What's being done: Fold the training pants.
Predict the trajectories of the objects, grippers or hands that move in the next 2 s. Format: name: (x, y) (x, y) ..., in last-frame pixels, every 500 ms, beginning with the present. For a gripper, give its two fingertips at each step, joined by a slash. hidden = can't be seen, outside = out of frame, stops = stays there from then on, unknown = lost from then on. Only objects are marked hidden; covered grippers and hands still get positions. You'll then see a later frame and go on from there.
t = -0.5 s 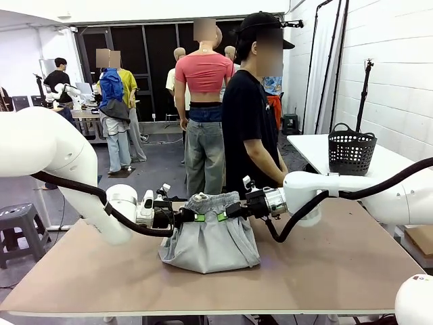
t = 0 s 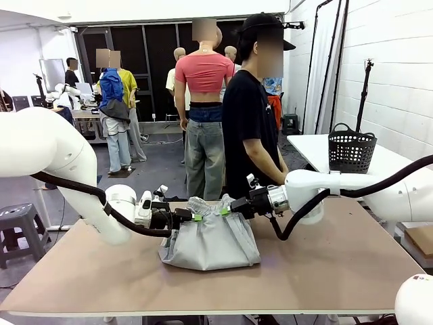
robot's left gripper: (202, 219)/(199, 223) (196, 213)/(189, 220) (182, 197)/(173, 204) stops
robot's right gripper: (224, 219)/(220, 214) (240, 216)/(231, 208) (250, 202)/(239, 196) stops

